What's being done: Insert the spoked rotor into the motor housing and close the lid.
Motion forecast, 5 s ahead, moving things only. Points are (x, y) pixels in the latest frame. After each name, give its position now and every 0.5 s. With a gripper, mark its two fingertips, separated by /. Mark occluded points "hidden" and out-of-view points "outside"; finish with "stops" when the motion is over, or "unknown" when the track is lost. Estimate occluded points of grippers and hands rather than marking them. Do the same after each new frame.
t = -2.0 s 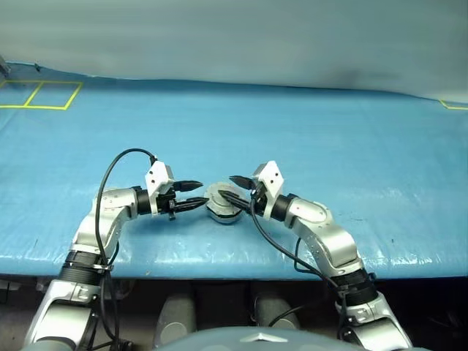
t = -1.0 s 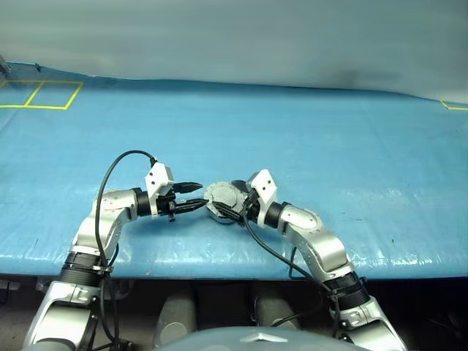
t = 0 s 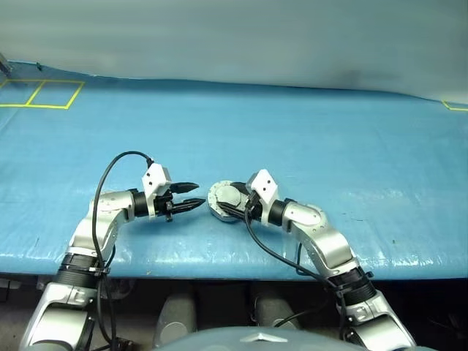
left gripper: (200, 186)/(205, 200) (199, 187)/(205, 201) (199, 188)/(205, 201) (203, 188)/(210, 200) (203, 189)/(209, 202) (210, 186)/(211, 188) (212, 194)/(214, 196) stops
right gripper: (230, 184)/(216, 203) (229, 184)/(216, 203) (229, 184)/(216, 203) (228, 184)/(216, 203) (228, 184)/(217, 203) (228, 184)/(217, 203) (229, 184)/(218, 203) (230, 184)/(218, 203) (239, 183)/(223, 205) (255, 190)/(240, 199) (241, 195)/(244, 200)

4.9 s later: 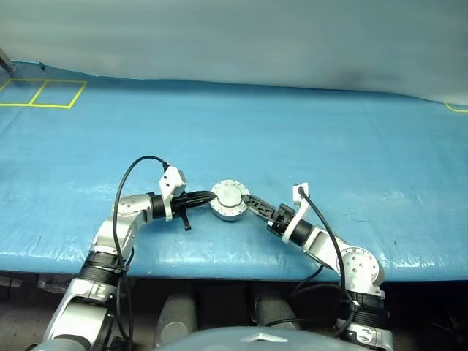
round silver motor lid: (230, 197) (228, 196) (227, 195) (228, 192) (243, 160) (240, 139) (222, 145) (216, 151) (215, 154) (215, 156) (199, 158)
round silver motor housing: (230, 202) (228, 201) (227, 200) (228, 197) (243, 164) (240, 143) (222, 149) (216, 154) (215, 156) (215, 158) (199, 160)
left gripper: (215, 194)/(217, 196) (212, 194)/(214, 196) (211, 192)/(213, 194) (211, 181)/(213, 183) (205, 166)/(213, 167) (211, 155)/(215, 162) (221, 147)/(220, 159) (221, 144)/(220, 157) (221, 143)/(219, 156) (221, 145)/(219, 158) (204, 147)/(204, 160)
right gripper: (241, 195)/(244, 200) (241, 196)/(244, 200) (242, 194)/(244, 199) (244, 190)/(246, 195) (260, 160)/(260, 166) (259, 139)/(259, 147) (242, 143)/(243, 151) (236, 148)/(237, 155) (235, 151)/(237, 157) (231, 150)/(234, 158) (239, 154)/(233, 160)

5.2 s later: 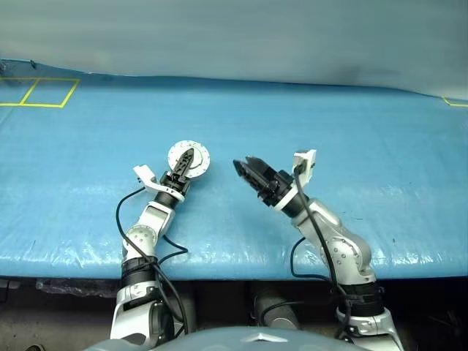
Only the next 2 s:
round silver motor lid: (189, 159) (172, 149) (159, 151) (152, 155) (152, 156)
round silver motor housing: (189, 161) (172, 152) (159, 155) (152, 160) (153, 161)
left gripper: (193, 148)/(194, 160) (175, 138)/(176, 150) (162, 140)/(164, 152) (148, 141)/(151, 153) (126, 140)/(130, 150)
right gripper: (246, 156)/(233, 160) (234, 184)/(221, 198) (234, 182)/(221, 196) (236, 177)/(222, 191) (238, 175)/(224, 190)

